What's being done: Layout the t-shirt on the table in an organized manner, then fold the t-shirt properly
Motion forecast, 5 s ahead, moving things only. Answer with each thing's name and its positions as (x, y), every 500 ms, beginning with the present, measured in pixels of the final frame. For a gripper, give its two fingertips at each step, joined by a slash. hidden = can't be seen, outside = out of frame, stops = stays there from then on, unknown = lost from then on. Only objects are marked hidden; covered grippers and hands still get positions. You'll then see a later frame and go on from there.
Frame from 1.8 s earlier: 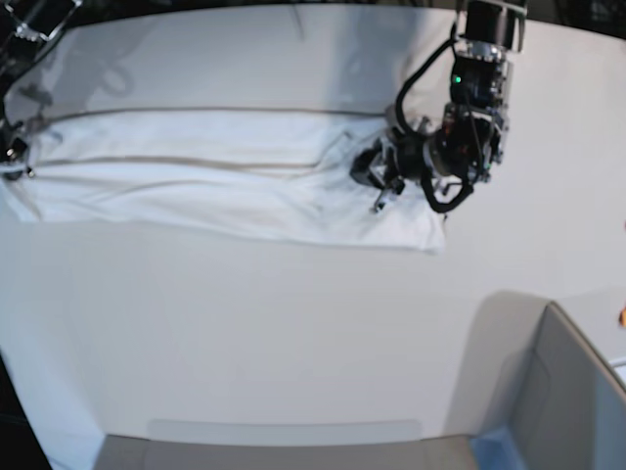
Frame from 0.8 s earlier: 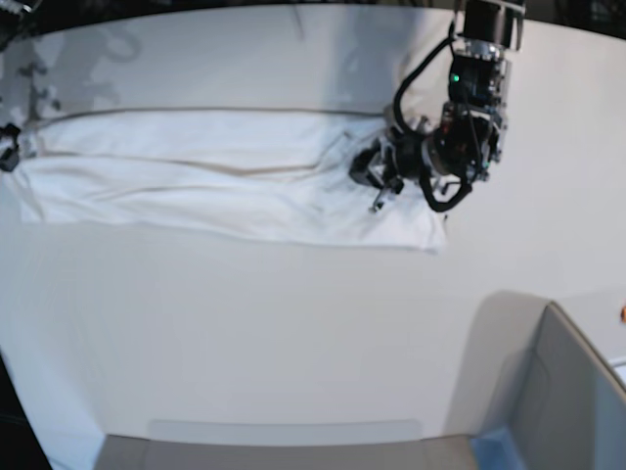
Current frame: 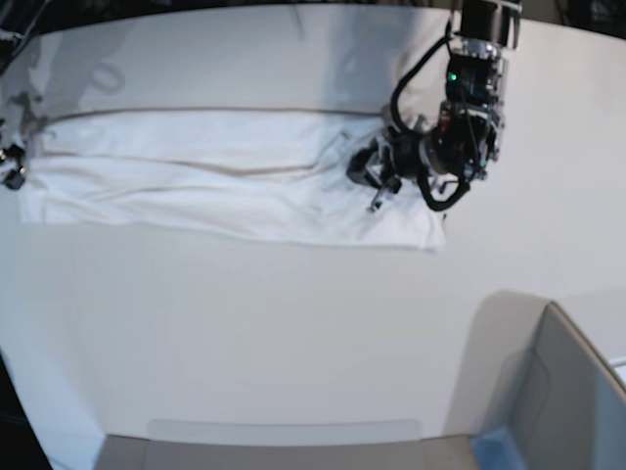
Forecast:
white t-shirt: (245, 176) (245, 176) (245, 176) (242, 174) (261, 174) (273, 173) (276, 172) stops
robot's left gripper: (350, 154)/(344, 162) (348, 154)/(343, 162) (347, 155)/(342, 163) (330, 181)/(324, 189) (391, 160)/(387, 168) (415, 152)/(412, 161) (415, 152)/(412, 161) (415, 153)/(412, 162) (414, 152)/(411, 161) (398, 173)/(394, 182) (428, 182)/(425, 189)
robot's right gripper: (17, 186)/(4, 175) (31, 178)/(19, 167) (52, 184)/(50, 182) (27, 218)/(24, 216) (73, 225)/(69, 225) (168, 227)/(163, 229) (207, 214)/(203, 216) (220, 176)/(205, 184) (220, 195)/(194, 209) (164, 185)/(139, 191) (165, 181)/(140, 188)

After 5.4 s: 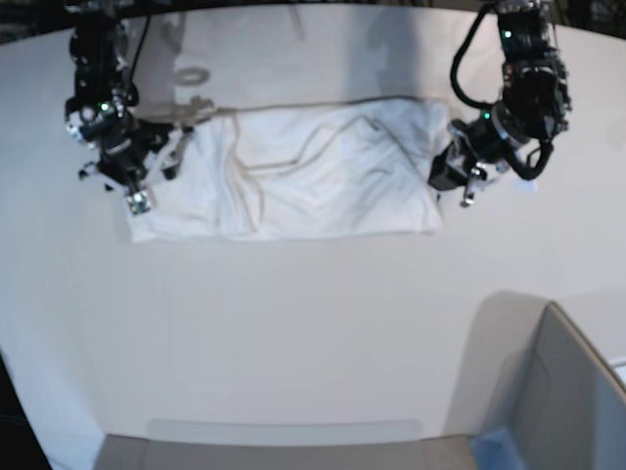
white t-shirt: (280, 171) (280, 171) (280, 171) (280, 171) (280, 171) (278, 171) (272, 170) (294, 173) (306, 175) (283, 180) (264, 188)
robot's left gripper: (425, 184)/(422, 192) (432, 172)/(425, 201) (421, 168)/(395, 185) (434, 169)/(403, 180) (437, 182)/(405, 189) (423, 166)/(392, 173) (381, 162)/(363, 165) (392, 165)/(388, 167) (410, 190)/(406, 192) (336, 170)/(332, 171) (267, 202)/(263, 203)
robot's right gripper: (164, 179)/(140, 186) (165, 179)/(140, 186) (164, 179)/(139, 185) (159, 176)/(134, 184) (160, 169)/(135, 176) (160, 169)/(135, 176) (157, 168)/(133, 176) (160, 168)/(135, 175) (193, 185)/(167, 195) (139, 179)/(115, 182) (177, 188)/(153, 192)

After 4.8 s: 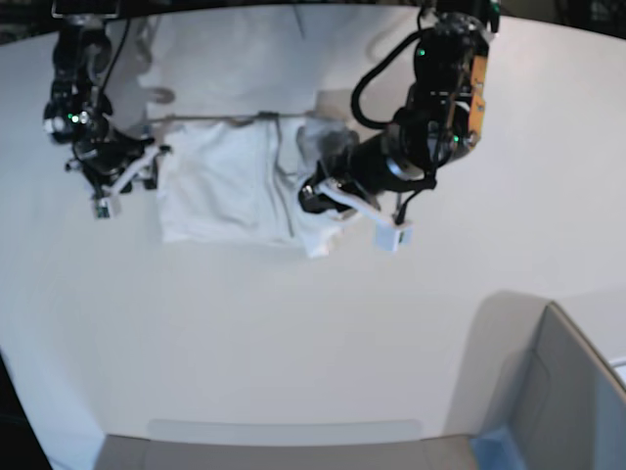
white t-shirt: (259, 182) (272, 197) (281, 218) (266, 207) stops
robot's left gripper: (294, 197)/(290, 198) (278, 238)/(274, 239) (316, 267)/(313, 268) (263, 228)/(260, 229) (270, 218)/(266, 220) (247, 209)/(243, 210) (256, 228)/(252, 229) (256, 223)/(251, 224) (225, 218)/(211, 221) (210, 199)/(196, 200) (266, 235)/(255, 236)
robot's right gripper: (150, 187)/(127, 188) (191, 188)/(168, 193) (192, 188)/(169, 193) (197, 187)/(174, 191) (183, 191)/(159, 193) (140, 194)/(116, 193) (131, 186)/(107, 184) stops

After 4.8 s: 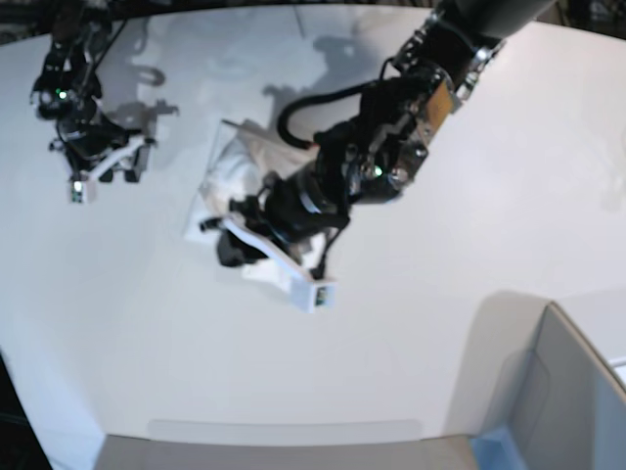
white t-shirt: (270, 206) (270, 206) (270, 206) (269, 206) (267, 206) (262, 206) (257, 206) (253, 207) (253, 207) (253, 207) (258, 201)
robot's left gripper: (236, 254)/(224, 254) (275, 228)/(264, 230) (234, 235)/(223, 236) (292, 228)/(281, 230) (230, 221)/(219, 221) (183, 199)/(173, 196) (235, 228)/(224, 227) (194, 184)/(184, 181) (176, 216)/(165, 213) (285, 239)/(275, 239) (320, 223)/(310, 223)
robot's right gripper: (130, 181)/(107, 179) (131, 184)/(108, 182) (125, 177)/(103, 175) (125, 177)/(102, 175) (113, 171)/(91, 168) (109, 172)/(87, 169) (111, 172)/(89, 168) (110, 174)/(87, 171) (105, 215)/(85, 213) (194, 234)/(194, 234) (186, 232)/(185, 232)

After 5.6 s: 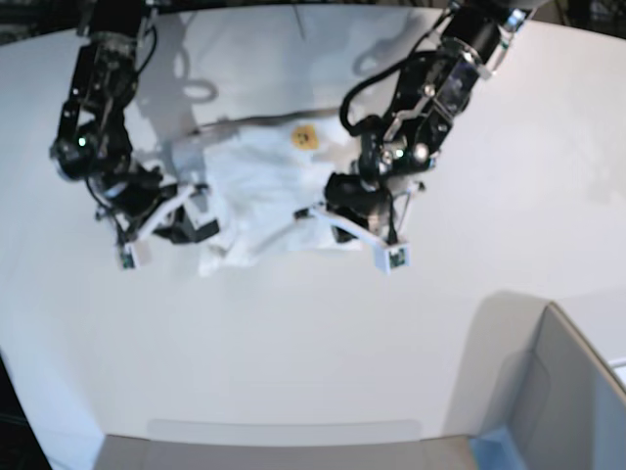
white t-shirt: (268, 189) (268, 189) (272, 194) (287, 216) (286, 220) (288, 219) (331, 217) (331, 217) (333, 218) (428, 216) (452, 213)
robot's left gripper: (326, 229)/(319, 230) (339, 266)/(332, 267) (362, 261)/(355, 263) (372, 186)/(366, 186) (380, 273)/(374, 275) (364, 239)/(357, 239) (400, 195)/(394, 197) (354, 227)/(347, 229) (338, 207)/(332, 209) (445, 219)/(440, 221) (464, 235)/(460, 237)
robot's right gripper: (184, 242)/(183, 242) (218, 150)/(218, 150) (227, 151)/(226, 151) (226, 207)/(225, 207) (219, 175)/(219, 175) (214, 188)/(213, 188) (259, 226)/(259, 226) (162, 220)/(162, 220) (126, 187)/(126, 187) (128, 184)/(128, 183) (129, 175)/(129, 175)

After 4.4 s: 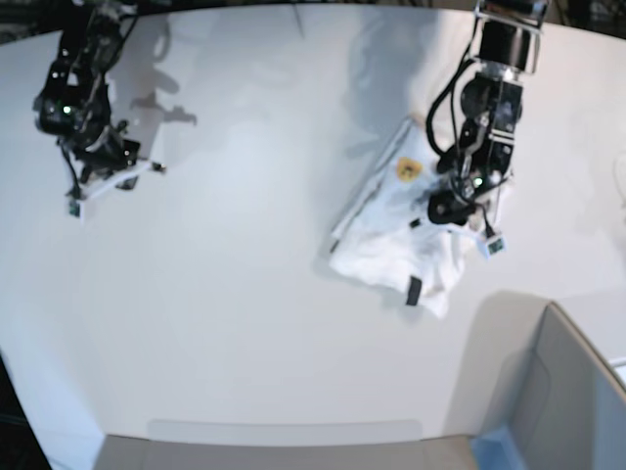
white t-shirt: (423, 216) (452, 213) (452, 213) (452, 213) (455, 213) (460, 212) (463, 211) stops
robot's left gripper: (436, 220)/(430, 222) (466, 219)/(462, 221) (369, 218)/(364, 219) (352, 214)/(348, 215) (396, 232)/(391, 233) (409, 251)/(404, 253) (442, 242)/(441, 243) (499, 167)/(498, 167) (485, 56)/(484, 56) outside outside
robot's right gripper: (128, 184)/(128, 184) (129, 174)/(129, 174) (129, 172)/(128, 172) (129, 170)/(128, 170) (129, 168)/(129, 168) (127, 169)/(126, 168) (91, 202)/(91, 202) (128, 136)/(128, 136) (144, 27)/(144, 28) outside outside

